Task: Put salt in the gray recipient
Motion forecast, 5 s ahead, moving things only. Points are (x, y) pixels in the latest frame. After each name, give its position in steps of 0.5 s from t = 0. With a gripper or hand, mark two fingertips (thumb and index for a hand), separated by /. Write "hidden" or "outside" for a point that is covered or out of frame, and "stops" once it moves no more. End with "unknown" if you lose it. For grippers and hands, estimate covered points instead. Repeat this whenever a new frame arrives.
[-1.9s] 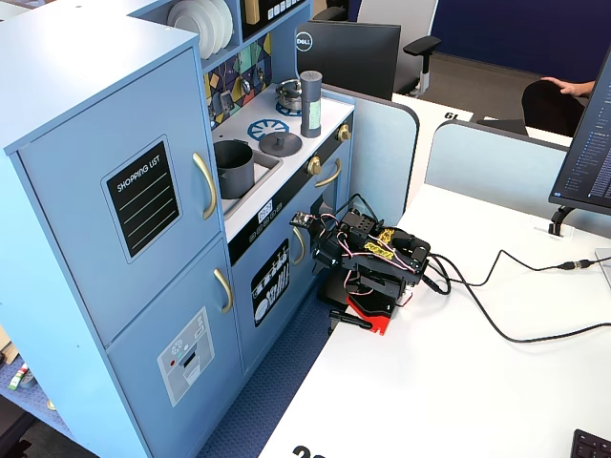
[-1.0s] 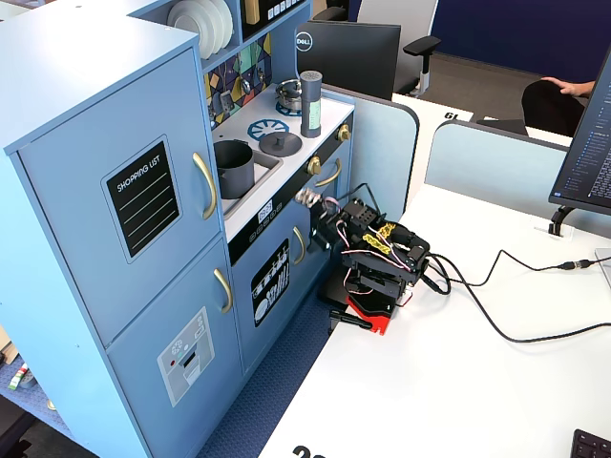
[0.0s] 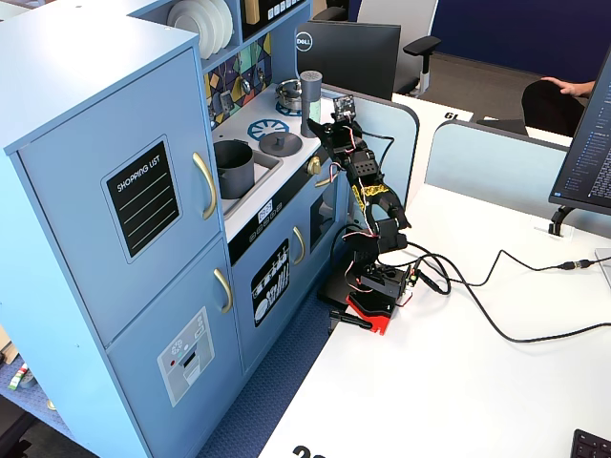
gray salt shaker: (311, 104) (311, 104) (311, 104) (310, 104) (307, 103) (304, 102) (281, 92) (255, 92) (239, 106) (232, 112) (226, 123)
black robot gripper: (307, 119)/(327, 117) (298, 116)/(324, 113) (290, 112)/(319, 108) (285, 106)/(313, 104) (284, 97)/(310, 100) (284, 93)/(308, 97) (264, 82)/(283, 88) (240, 78)/(255, 90) (225, 86)/(234, 107) (221, 88)/(219, 118) (217, 101)/(211, 131)

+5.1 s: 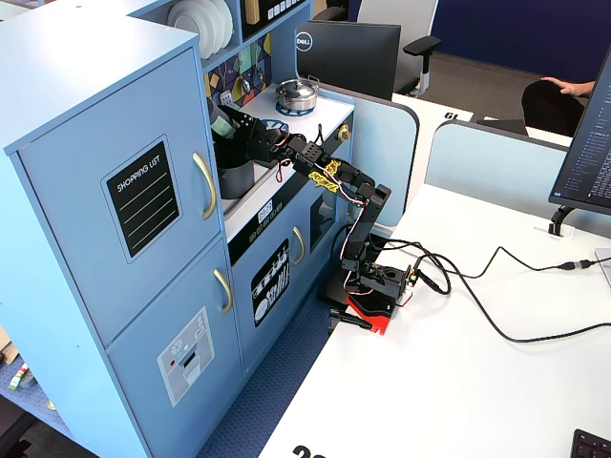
gray salt shaker: (224, 126) (222, 122) (220, 129) (220, 127) (219, 122) (218, 132) (220, 114) (242, 98) (282, 82) (306, 83) (304, 97)
black robot gripper: (216, 104)/(210, 134) (215, 100)/(208, 130) (213, 108)/(206, 137) (213, 106)/(206, 135) (212, 100)/(206, 130) (208, 110)/(204, 140) (208, 90)/(208, 119) (226, 80)/(239, 97) (267, 71)/(286, 80) (289, 77)/(313, 80) (285, 91)/(309, 92)

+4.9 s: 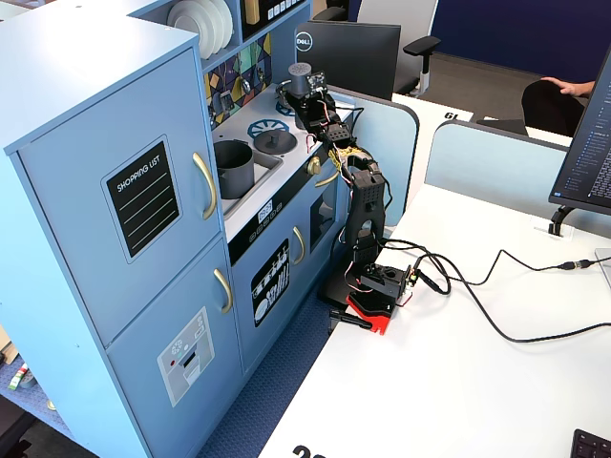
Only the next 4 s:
gray salt shaker: (303, 96) (310, 99) (314, 101) stops
black robot gripper: (283, 90)/(307, 92) (292, 95)/(316, 95) (297, 97)/(320, 97) (296, 102)/(322, 101) (299, 117)/(322, 116) (308, 148)/(322, 148) (300, 221)/(305, 220) (310, 267)/(313, 266) (313, 275)/(316, 273)
human hand: (560, 92)/(541, 79) (560, 92)/(541, 79) (560, 92)/(541, 79) (560, 92)/(541, 79) (560, 92)/(541, 79) (560, 92)/(541, 79) (560, 92)/(541, 79) (580, 73)/(566, 69) outside

